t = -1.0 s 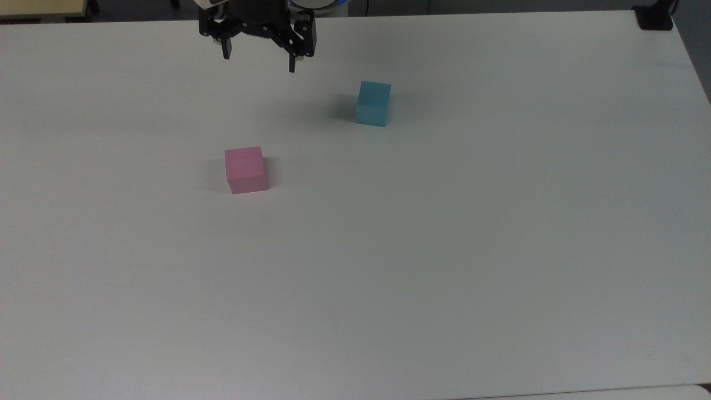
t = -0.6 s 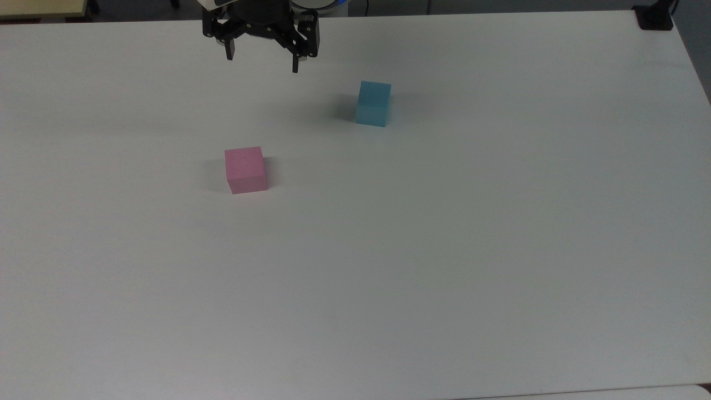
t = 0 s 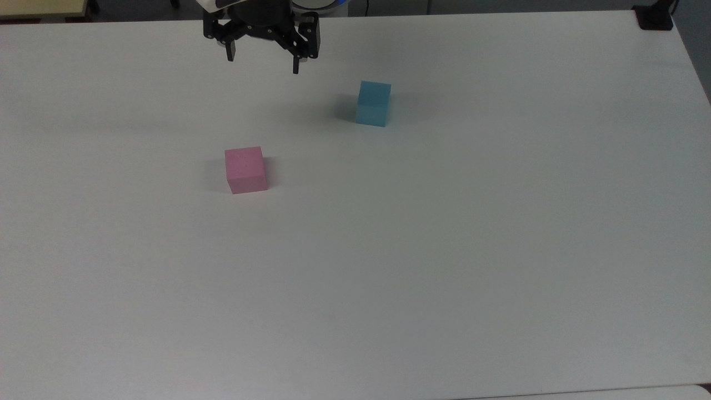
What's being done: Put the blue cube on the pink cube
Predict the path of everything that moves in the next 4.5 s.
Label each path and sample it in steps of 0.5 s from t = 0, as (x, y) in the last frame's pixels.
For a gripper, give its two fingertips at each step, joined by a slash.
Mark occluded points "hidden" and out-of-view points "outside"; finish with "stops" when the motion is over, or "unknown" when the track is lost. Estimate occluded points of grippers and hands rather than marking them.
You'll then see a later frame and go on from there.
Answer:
blue cube: (373, 103) (373, 103) (373, 103) (373, 103) (375, 104) (342, 96) (248, 138) (240, 161) (240, 150) (232, 149)
gripper: (235, 57)/(293, 69) (255, 60)/(311, 67) (321, 60)/(369, 59) (361, 86)/(404, 87) (361, 101)/(397, 104) (324, 91)/(356, 92) (234, 134)/(266, 137) (228, 156)/(259, 159) (227, 146)/(258, 145) (212, 142)/(262, 141)

